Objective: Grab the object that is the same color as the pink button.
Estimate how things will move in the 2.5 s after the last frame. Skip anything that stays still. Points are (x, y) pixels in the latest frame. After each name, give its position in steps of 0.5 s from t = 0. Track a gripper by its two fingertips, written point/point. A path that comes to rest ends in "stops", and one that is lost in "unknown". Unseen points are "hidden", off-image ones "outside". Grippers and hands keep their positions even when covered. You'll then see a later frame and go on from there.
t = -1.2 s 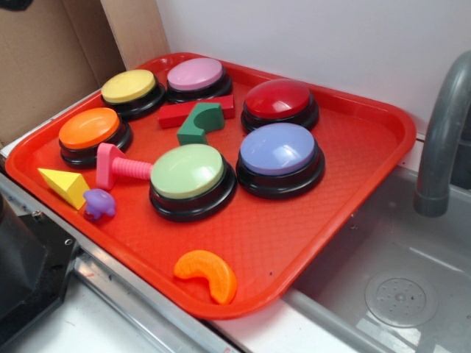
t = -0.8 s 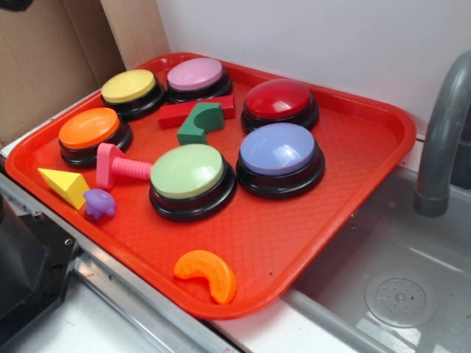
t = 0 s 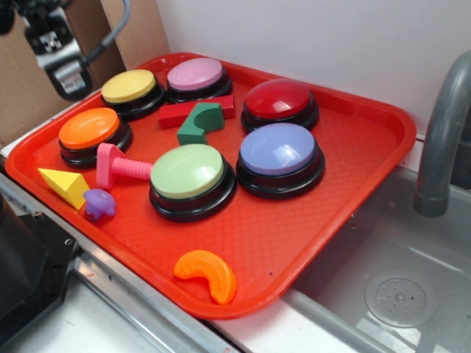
robot's right gripper: (76, 59)/(91, 87) (117, 91)/(117, 123) (137, 120)/(129, 157) (148, 145)/(133, 182) (150, 161)/(140, 187) (149, 162)/(144, 181)

